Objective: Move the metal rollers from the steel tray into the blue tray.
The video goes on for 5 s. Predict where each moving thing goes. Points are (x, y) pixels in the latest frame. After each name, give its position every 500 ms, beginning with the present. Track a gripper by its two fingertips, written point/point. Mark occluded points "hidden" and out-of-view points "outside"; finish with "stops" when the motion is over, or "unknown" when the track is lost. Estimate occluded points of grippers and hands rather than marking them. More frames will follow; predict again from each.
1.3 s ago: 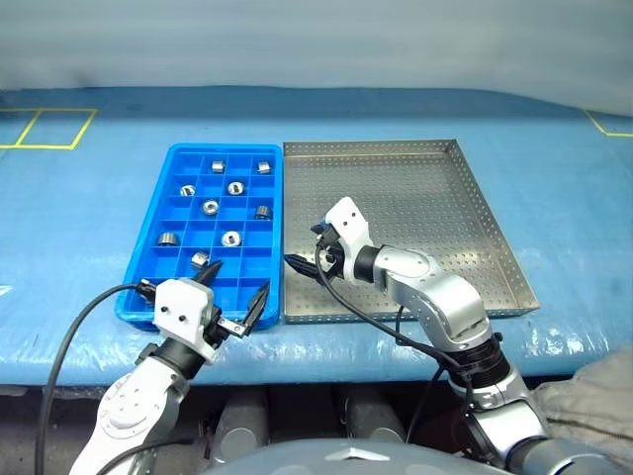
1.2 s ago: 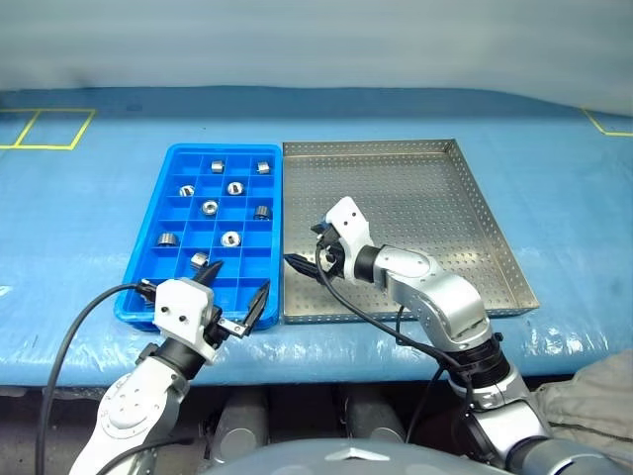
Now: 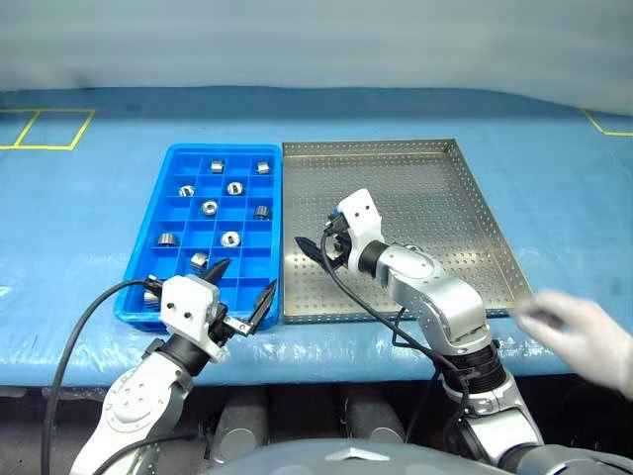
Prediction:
metal roller: (339, 247) (336, 245) (333, 245) (290, 224) (266, 240) (270, 262) (254, 263) hidden hidden (245, 265) hidden
metal roller: (411, 254) hidden (397, 250) (411, 256) (424, 266) (427, 270) hidden (385, 249) (379, 248) (336, 225) (267, 228)
left gripper: (230, 258)/(276, 279) (241, 257)/(285, 278) (249, 257)/(293, 280) (229, 268)/(275, 285) (211, 277)/(260, 291) (215, 273)/(264, 289) (241, 253)/(286, 274) (267, 247)/(307, 273) (268, 256)/(307, 282) (250, 260)/(292, 281) (202, 282)/(252, 293)
right gripper: (295, 237)/(330, 217) (311, 237)/(340, 222) (320, 246)/(341, 235) (282, 232)/(299, 219) (258, 247)/(275, 234) (262, 259)/(278, 239) (306, 214)/(335, 202) (360, 229)/(394, 219) (364, 243)/(389, 236) (320, 226)/(344, 219) (245, 235)/(267, 220)

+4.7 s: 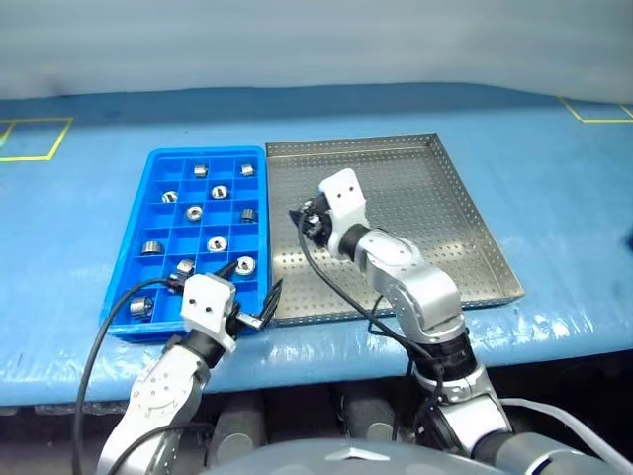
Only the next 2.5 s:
metal roller: (245, 265) hidden hidden hidden (244, 265) (230, 270)
metal roller: (310, 210) (238, 240) (253, 280) (247, 287) hidden hidden
left gripper: (238, 260)/(282, 279) (178, 296)/(232, 302) (180, 302)/(235, 306) (192, 278)/(245, 290) (219, 233)/(265, 254) (226, 220)/(269, 242)
right gripper: (289, 211)/(315, 203) (217, 250)/(235, 232) (230, 287)/(249, 265) (237, 277)/(261, 243) (286, 249)/(319, 224) (319, 251)/(354, 231)

